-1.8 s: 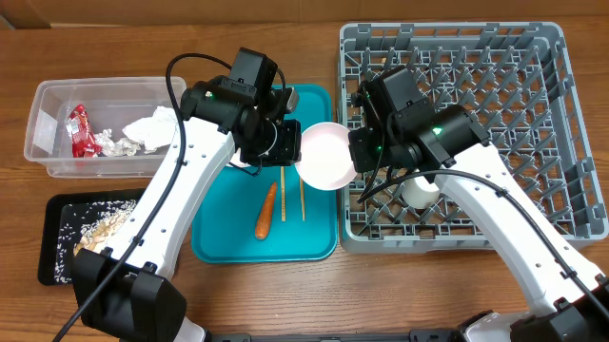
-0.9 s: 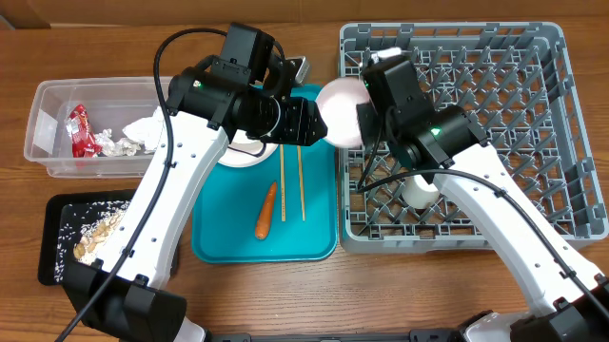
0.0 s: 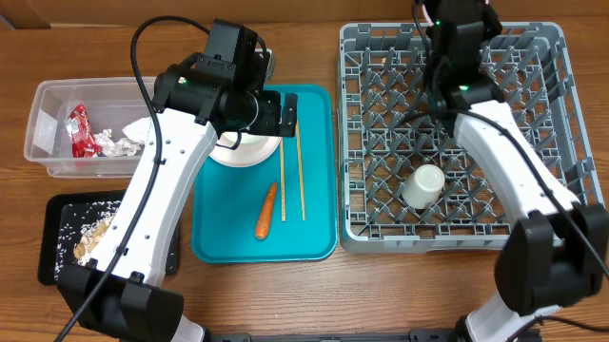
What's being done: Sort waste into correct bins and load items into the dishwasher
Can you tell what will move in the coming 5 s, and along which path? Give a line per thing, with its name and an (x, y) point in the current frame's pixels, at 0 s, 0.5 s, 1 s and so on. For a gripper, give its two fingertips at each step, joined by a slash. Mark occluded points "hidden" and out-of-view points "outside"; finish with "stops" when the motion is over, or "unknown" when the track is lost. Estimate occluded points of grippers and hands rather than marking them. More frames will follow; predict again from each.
pink bowl: (445, 8) (444, 16) (433, 35) (434, 31) (432, 38) (426, 44) (413, 65) (404, 85) stops
robot's right gripper: outside (451, 12)/(451, 12) (439, 20)/(439, 20) (437, 16)/(437, 16) (433, 24)/(433, 24) (423, 32)/(423, 32) (422, 44)/(424, 41) (426, 56)/(426, 56) (417, 56)/(419, 55) (416, 54)/(436, 47) (364, 101)/(386, 97)

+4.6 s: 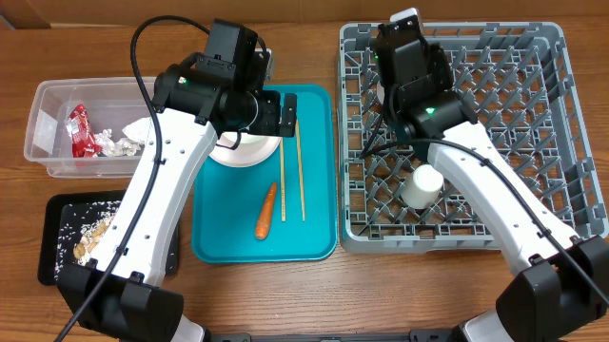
white bowl: (245, 120) (245, 120) (245, 120) (245, 120) (247, 122) (254, 118) (282, 121) (290, 124) (302, 132) (309, 134) (326, 124)
robot's left gripper: (244, 119)/(293, 120) (238, 109)/(288, 110) (220, 115)/(258, 109) (215, 131)/(240, 122) (228, 136)/(228, 136) (223, 126)/(223, 126) (254, 128)/(254, 128) (262, 132)/(262, 132) (278, 139)/(278, 139) (280, 138)/(281, 138) (283, 135)/(283, 135)
robot's right gripper: (410, 61)/(431, 56) (354, 109)/(377, 105) (351, 126)/(373, 123) (357, 127)/(380, 123) (356, 127)/(381, 123) (339, 129)/(369, 124) (312, 137)/(339, 132) (315, 129)/(339, 124) (319, 127)/(340, 124) (329, 127)/(341, 125) (338, 130)/(342, 129)

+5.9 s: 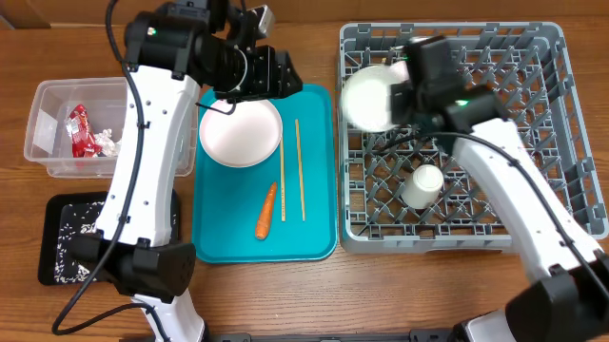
white bowl: (373, 98) (448, 87) (505, 80) (500, 93) (496, 105) (490, 111) (483, 118) (476, 123) (459, 133) (445, 144) (440, 148)
robot's left gripper: (269, 91)/(301, 86) (228, 78)/(279, 76) (210, 70)/(260, 69) stops
robot's right gripper: (410, 97)/(410, 97) (501, 77)/(501, 77) (516, 75)/(516, 75) (498, 85)/(498, 85) (498, 85)/(498, 85) (491, 103)/(491, 103) (479, 104)/(480, 104) (470, 107)/(470, 107) (445, 117)/(451, 106) (415, 129)/(431, 110) (423, 107)/(439, 103)

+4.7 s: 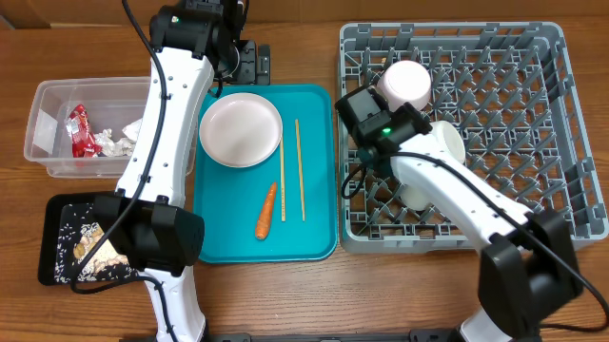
robot's right gripper: (401, 136)/(421, 119) (462, 100)/(462, 100) (458, 131)/(458, 131) (434, 148)/(434, 148) (422, 125)/(424, 126) (404, 132)/(407, 134) (344, 149)/(347, 149) (298, 156)/(302, 155) (291, 157)/(298, 156) (293, 168)/(307, 166) (299, 165)/(299, 165)

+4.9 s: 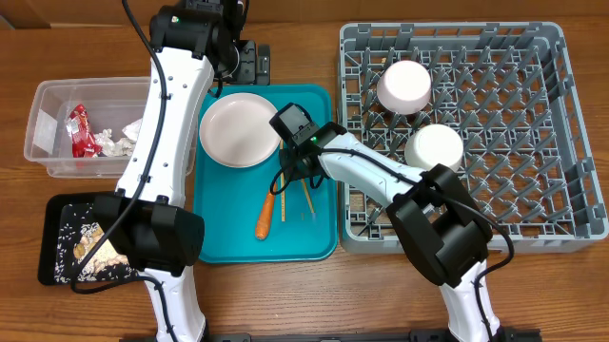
wooden chopstick: (299, 166) (302, 171) (308, 134) (363, 133) (384, 140) (382, 150) (373, 160) stops
robot's left gripper: (212, 74)/(262, 73) (212, 74)/(262, 73) (212, 74)/(262, 73) (212, 74)/(262, 73) (212, 72)/(262, 71) (212, 72)/(262, 71) (212, 72)/(262, 71) (196, 77)/(245, 73) (128, 105)/(175, 86) stops
robot's right gripper: (298, 166)/(300, 165) (301, 166)/(301, 166) (307, 131)/(307, 131) (372, 130)/(373, 130) (385, 136)/(385, 136) (382, 137)/(388, 137) (373, 138)/(383, 138) (315, 146)/(328, 146) (282, 149)/(297, 147) (285, 170)/(296, 168) (279, 169)/(291, 167)

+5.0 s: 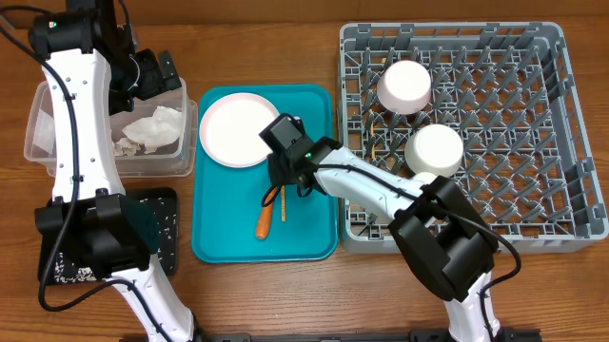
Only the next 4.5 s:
wooden chopstick: (282, 171) (282, 171) (306, 157) (331, 143) (365, 138) (384, 142) (388, 145) (385, 160) (388, 166) (388, 166)
robot's left gripper: (133, 107)/(178, 87) (133, 108)/(178, 88) (133, 108)/(179, 89) (133, 110)/(179, 91) (137, 111)/(182, 91) (149, 108)/(195, 91) stops
robot's right gripper: (279, 169)/(291, 167) (282, 170)/(288, 169) (289, 170)/(289, 170) (314, 144)/(314, 144) (373, 138)/(373, 138) (385, 140)/(385, 140) (391, 143)/(391, 143) (386, 143)/(399, 143) (353, 126)/(364, 127) (303, 114)/(316, 114)

